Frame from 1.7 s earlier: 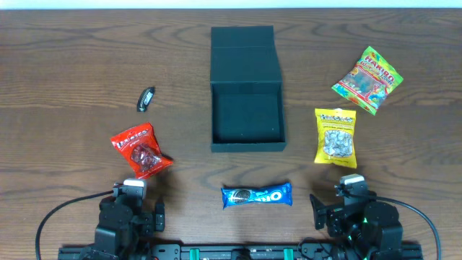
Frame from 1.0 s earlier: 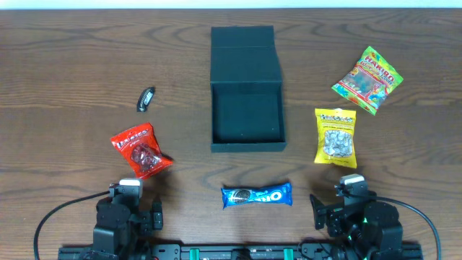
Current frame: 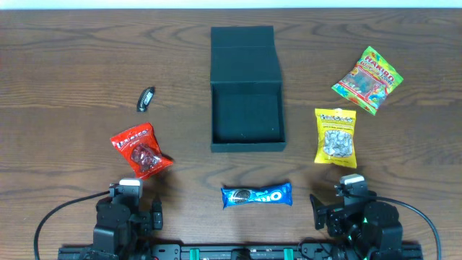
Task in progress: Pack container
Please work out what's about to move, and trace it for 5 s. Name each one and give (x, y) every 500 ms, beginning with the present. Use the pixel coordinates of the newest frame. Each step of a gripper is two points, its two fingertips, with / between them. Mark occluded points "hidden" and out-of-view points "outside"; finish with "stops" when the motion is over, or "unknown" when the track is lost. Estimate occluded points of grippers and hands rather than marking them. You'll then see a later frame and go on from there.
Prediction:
red candy bag: (142, 151) (142, 151) (142, 151) (142, 151) (142, 151) (142, 151) (142, 151) (142, 151) (142, 150) (142, 149) (158, 129)
robot's left gripper: (120, 195)/(157, 196) (121, 191)/(158, 193) (141, 145)/(179, 151) (135, 158)/(173, 156) (119, 162)/(152, 144) (128, 158)/(157, 140) (130, 160)/(159, 143) (132, 168)/(160, 150) (136, 165)/(156, 153) (142, 159)/(149, 154) (153, 153)/(156, 152)

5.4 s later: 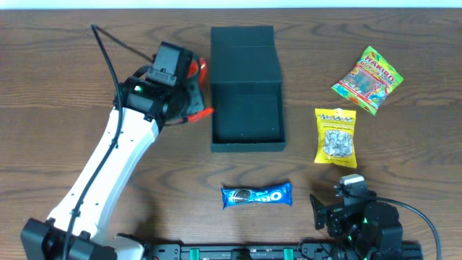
red candy bag: (191, 91) (230, 95) (230, 100) (230, 106) (232, 110) (230, 113) stops
robot's left gripper: (189, 100)/(191, 100) (227, 104)/(229, 104) (229, 113)/(230, 113) (227, 115)/(233, 114) (228, 120)/(233, 119) (223, 120)/(236, 117) (219, 97)/(245, 94) (163, 96)/(205, 98) (151, 124)/(192, 128) (153, 143)/(192, 148) (150, 143)/(189, 147)
robot's right gripper: (312, 197)/(348, 187) (312, 197)/(348, 187) (312, 197)/(348, 187) (312, 197)/(348, 187) (312, 197)/(348, 187) (312, 197)/(348, 187) (312, 197)/(348, 187) (312, 197)/(348, 187) (312, 197)/(348, 187) (312, 196)/(348, 187) (314, 173)/(352, 162)

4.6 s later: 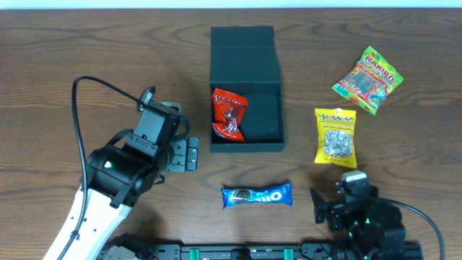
robot's right gripper: (313, 191)/(349, 181) (316, 164)/(356, 153) (326, 149)/(358, 136) (305, 124)/(339, 120) (299, 106)/(335, 110) (372, 77)/(407, 99) (362, 63)/(389, 86) (346, 91)/(375, 111) (325, 104)/(358, 117) (319, 131)/(352, 141) (322, 127)/(354, 134)

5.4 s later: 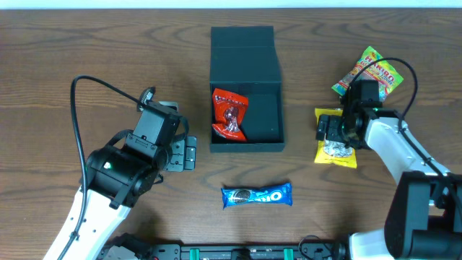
yellow candy bag: (336, 138) (336, 138) (335, 138) (335, 137) (336, 135) (338, 132) (341, 127) (342, 116) (294, 108) (262, 106) (261, 112)
robot's right gripper: (320, 131)/(353, 138) (322, 134)/(351, 140) (322, 134)/(351, 140) (325, 135)/(347, 140) (328, 136)/(345, 139) (332, 134)/(340, 136) (336, 131)/(340, 132) (341, 116)/(344, 117) (289, 110)/(290, 110) (263, 106)/(263, 106) (261, 114)/(261, 114)

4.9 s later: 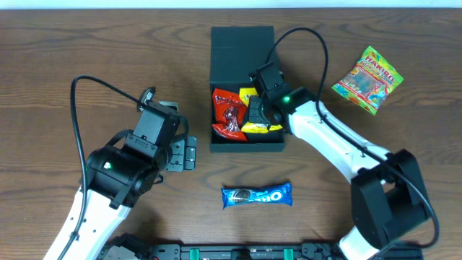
robot's right gripper: (260, 112)/(260, 112) (251, 113)/(275, 114) (254, 91)/(292, 93) (366, 70)/(399, 95) (359, 56)/(385, 80) (358, 65)/(383, 85) (354, 73)/(379, 92) (353, 74)/(379, 93) (357, 79)/(378, 94) (359, 81)/(376, 93) (356, 80)/(383, 97)

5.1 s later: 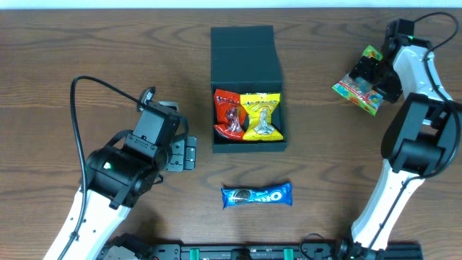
green Haribo gummy bag: (367, 80) (367, 80) (367, 80) (366, 80) (364, 78) (346, 76) (308, 73) (259, 94) (261, 105) stops
robot's right gripper: (356, 80)/(383, 97) (356, 79)/(383, 96) (355, 79)/(381, 96) (358, 82)/(374, 93) (357, 82)/(361, 85) (362, 76)/(363, 77) (313, 78)/(314, 78) (262, 97)/(263, 97) (261, 109)/(262, 109) (266, 107)/(266, 107) (260, 109)/(260, 109)

